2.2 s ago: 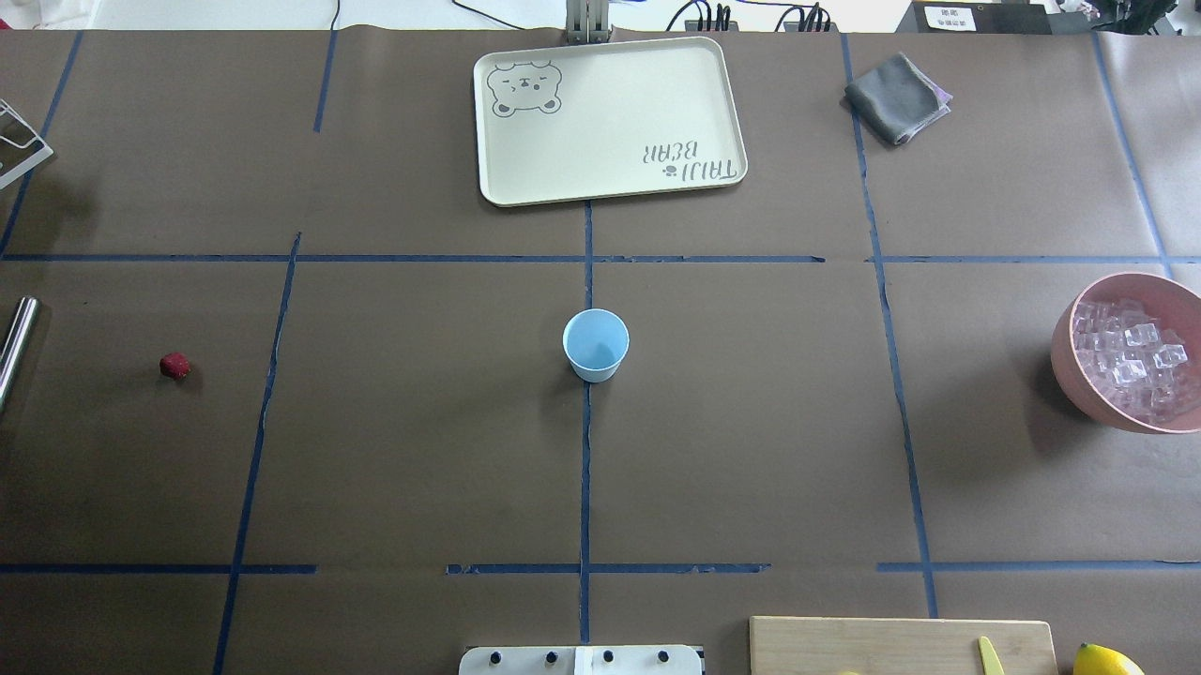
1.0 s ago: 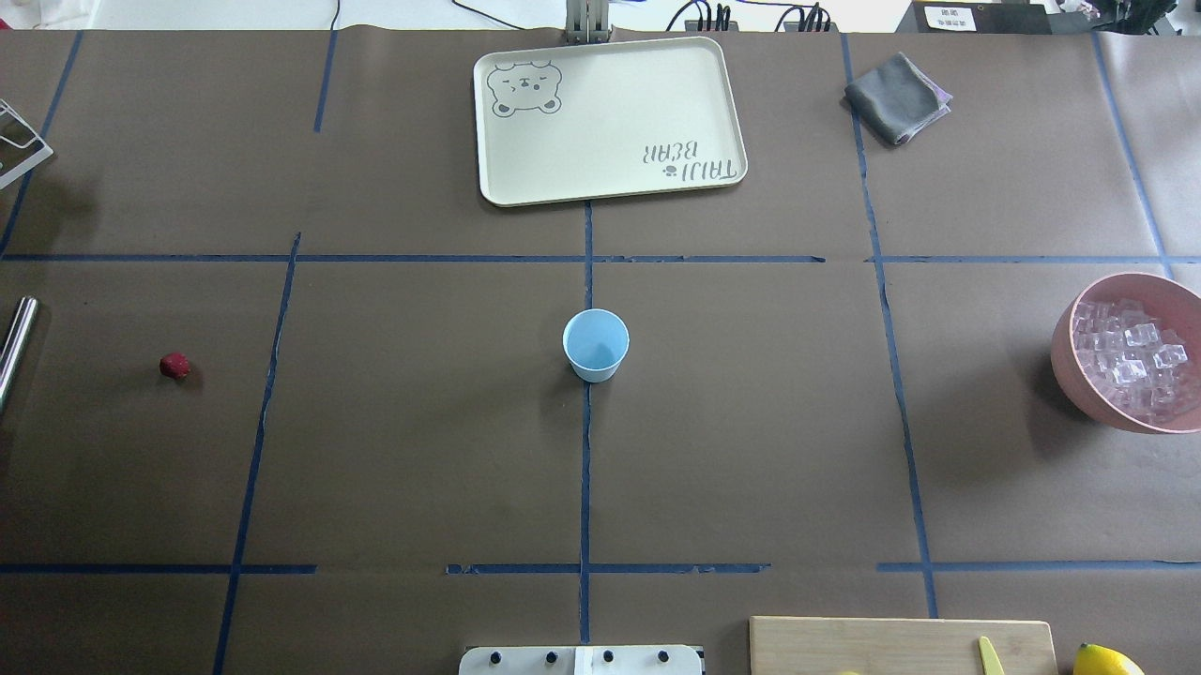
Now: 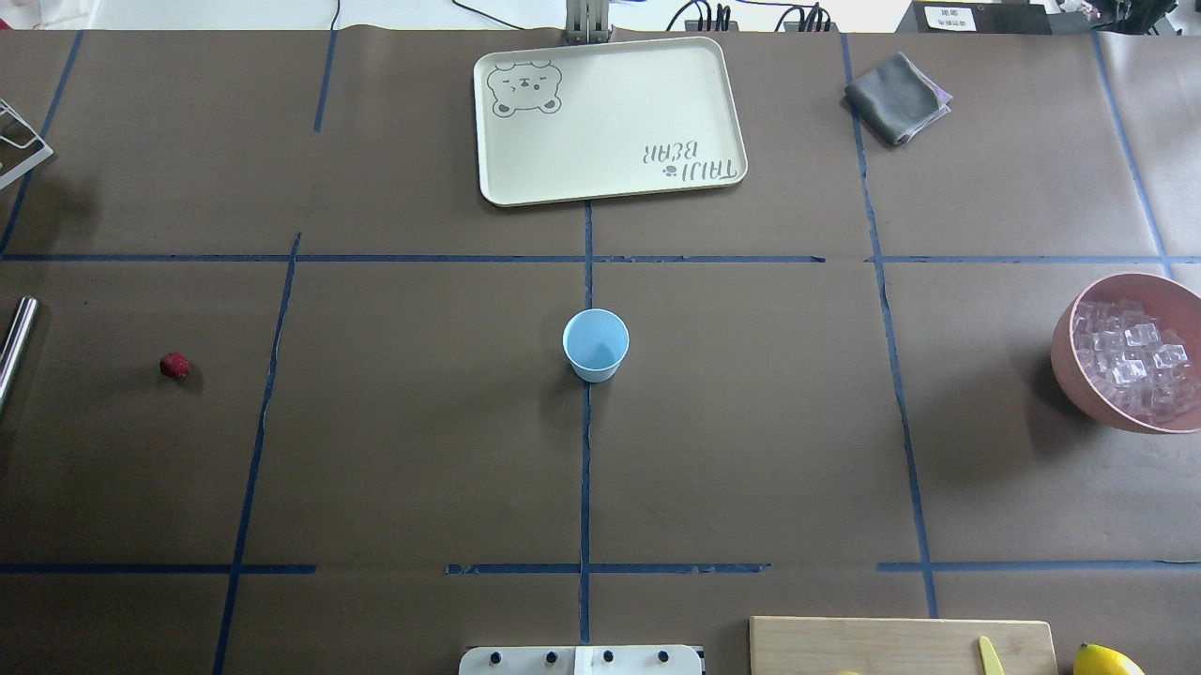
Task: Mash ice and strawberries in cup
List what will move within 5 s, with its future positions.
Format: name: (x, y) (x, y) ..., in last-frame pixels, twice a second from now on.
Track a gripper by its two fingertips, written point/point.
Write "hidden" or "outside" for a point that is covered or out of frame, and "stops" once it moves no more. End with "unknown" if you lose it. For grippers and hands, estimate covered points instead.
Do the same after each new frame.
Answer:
clear ice cube: (1130, 371) (1130, 371) (1130, 371) (1130, 372) (1120, 363) (1045, 333) (908, 311) (757, 319) (607, 327) (591, 352) (591, 358)
robot's right gripper: (1198, 318)/outside (1124, 346)/(1191, 369) (1098, 364)/(1164, 385) (1100, 369)/(1160, 387) (1109, 369)/(1129, 375) (1061, 329)/(1077, 333) (835, 299)/(850, 309) (611, 299)/(626, 310) (583, 314)/(597, 325) (573, 318)/(616, 348) (678, 260)/(743, 307)

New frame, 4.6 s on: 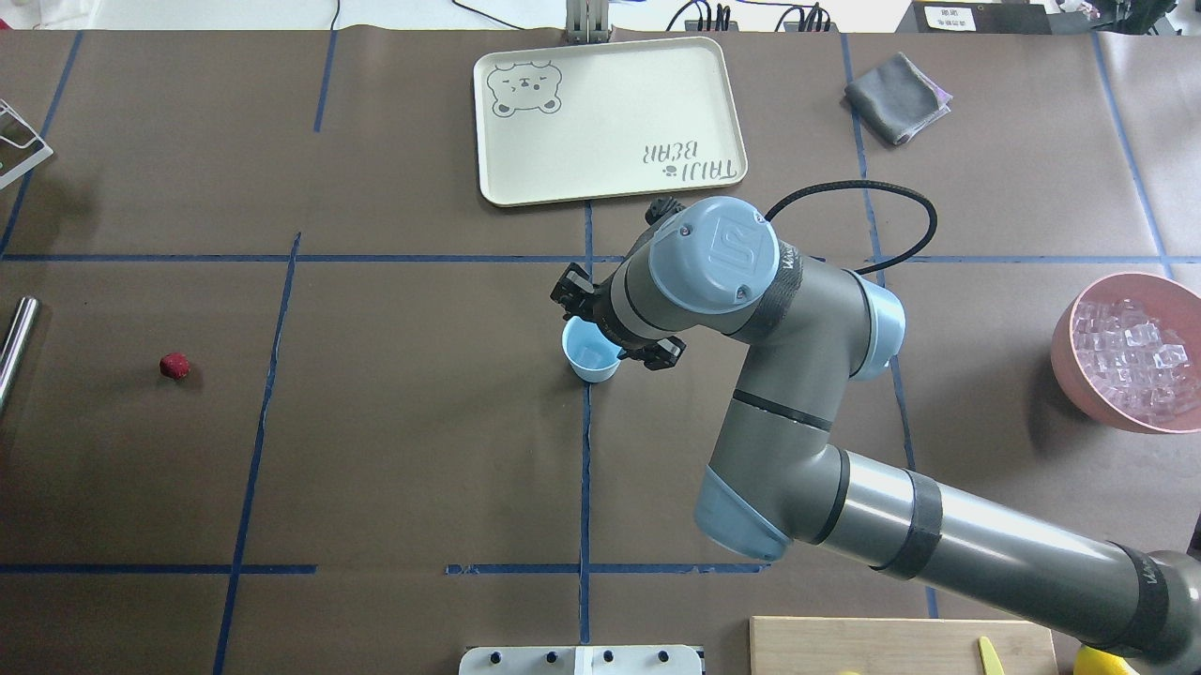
robot's right gripper: (575, 308)/(627, 346) (732, 254)/(799, 299) (962, 266)/(1036, 289) (1112, 284)/(1188, 284) (1141, 295)/outside (1123, 319)/(1193, 310) (1107, 334)/(1178, 320) (1107, 340)/(1171, 325) (1109, 344)/(1170, 330) (1122, 342)/(1148, 336) (1115, 330)/(1132, 326)

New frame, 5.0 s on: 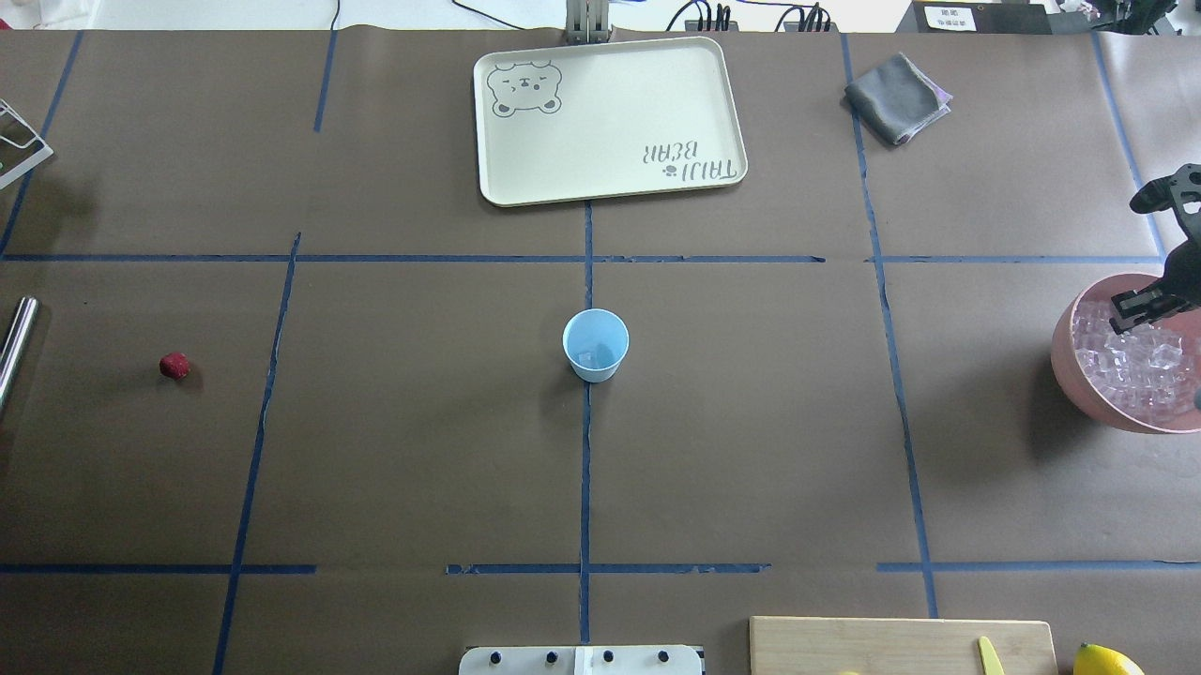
clear ice cube: (1124, 326) (1055, 293) (878, 279) (664, 306) (595, 333) (594, 342) stops
robot's right gripper: (1114, 328)/(1131, 324) (1052, 292)/(1069, 290) (849, 274)/(866, 280) (643, 297)/(659, 307) (588, 322)/(603, 331) (573, 323)/(610, 345) (627, 268)/(691, 310) (875, 227)/(944, 260) (1073, 300)/(1145, 308) (1121, 339)/(1193, 335) (1128, 351)/(1199, 346)

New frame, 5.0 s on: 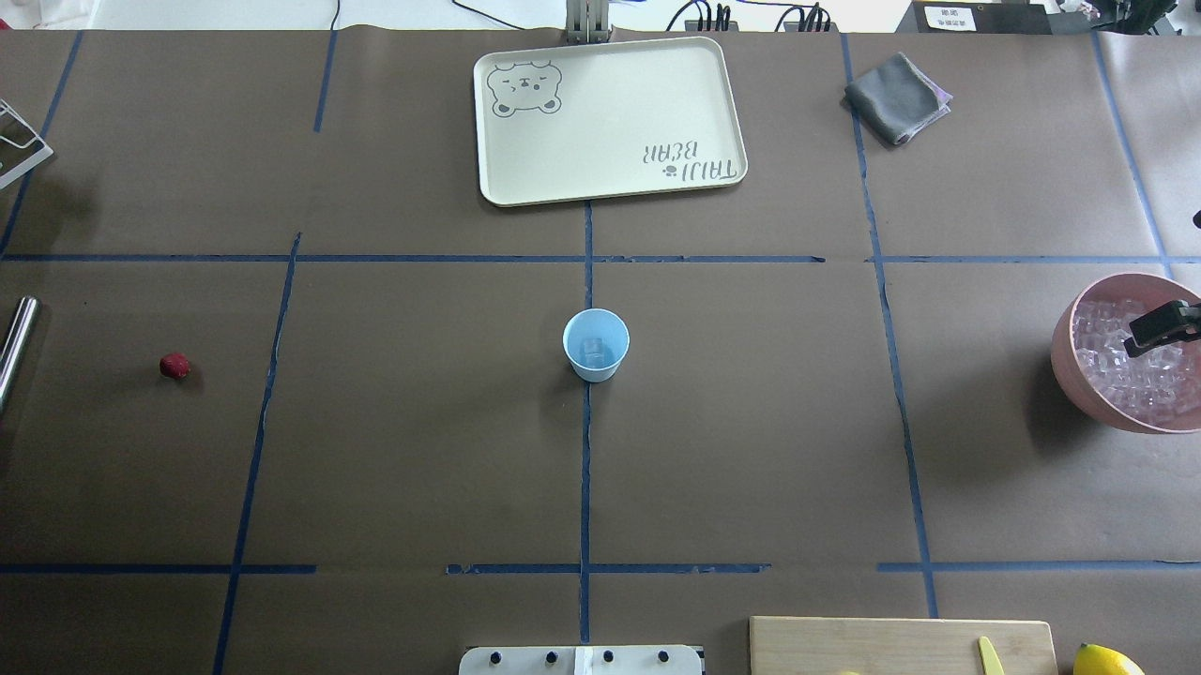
clear ice cube: (1164, 356) (1164, 356) (1164, 356) (1164, 356) (1157, 356) (1149, 347) (1041, 290) (831, 287) (685, 302) (593, 306) (591, 331)
robot's right gripper: (1128, 351)/(1199, 347) (1129, 355)/(1191, 352) (1138, 360)/(1180, 359) (1136, 360)/(1180, 358) (1143, 361)/(1167, 360) (1139, 353)/(1157, 352) (1049, 287)/(1067, 289) (818, 280)/(835, 289) (623, 291)/(639, 303) (585, 300)/(600, 310) (579, 316)/(602, 331)

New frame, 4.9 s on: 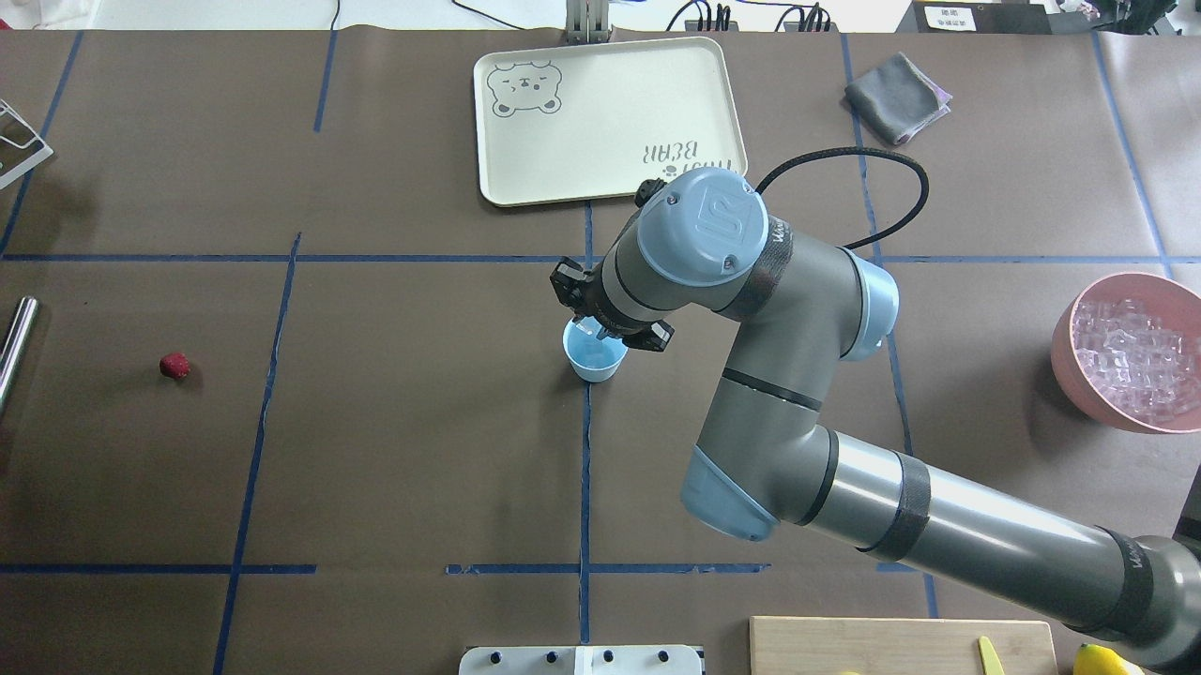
clear ice cube: (589, 328) (598, 342) (606, 354) stops
robot's left gripper: outside outside outside outside/(18, 295) (50, 322)/(117, 330) (106, 352)/(174, 358) (123, 369)/(191, 377) (133, 368)/(198, 377) (158, 370)/(186, 373) (170, 362)/(193, 365) (276, 310)/(298, 310)
robot's right gripper: (581, 316)/(599, 328) (564, 306)/(619, 342) (589, 290)/(653, 334) (809, 199)/(876, 250) (1022, 207)/(1093, 239) (1080, 237)/(1152, 259) stops

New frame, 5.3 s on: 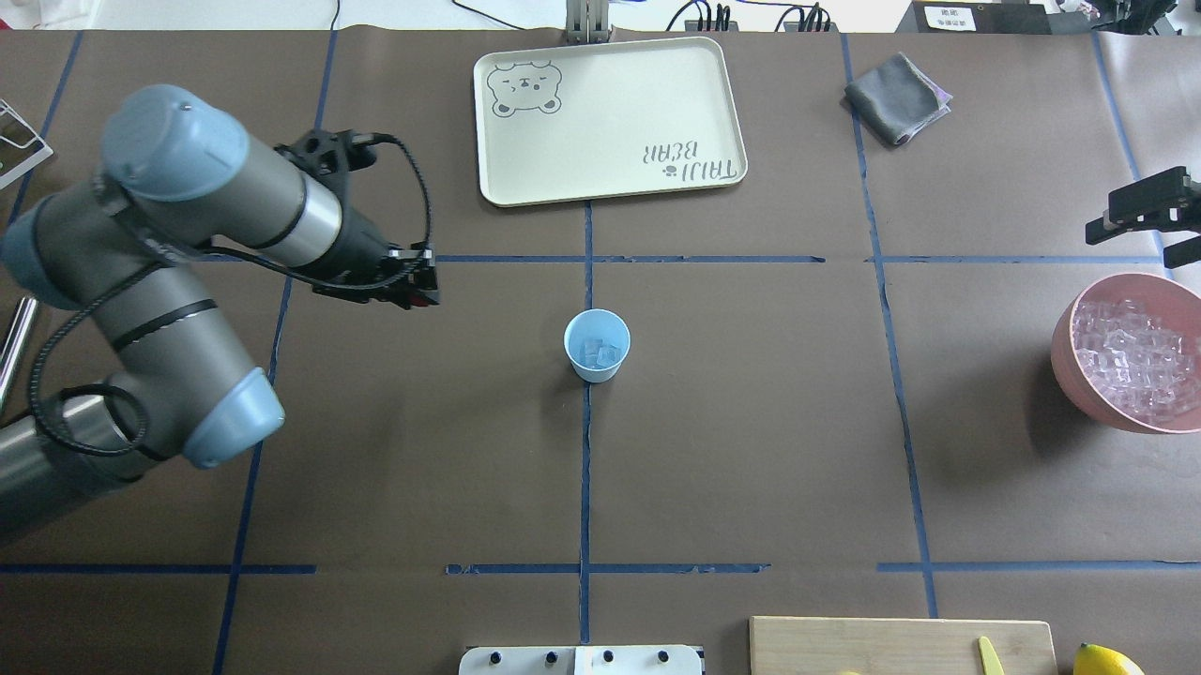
red strawberry: (420, 298) (562, 299) (575, 324) (583, 352) stops
robot's left gripper: (417, 302)/(441, 297) (564, 312)/(589, 306) (579, 337)/(604, 332) (558, 340)/(619, 327) (423, 304)/(488, 294) (168, 270)/(226, 272) (15, 289)/(69, 287) outside/(33, 329) outside/(28, 341) outside/(35, 351) outside/(40, 358)
robot's right gripper: (1087, 238)/(1160, 259) (1096, 240)/(1169, 262) (1098, 240)/(1171, 262) (1101, 240)/(1174, 262) (1110, 236)/(1183, 259) (1112, 237)/(1185, 261) (1112, 244)/(1185, 267) stops

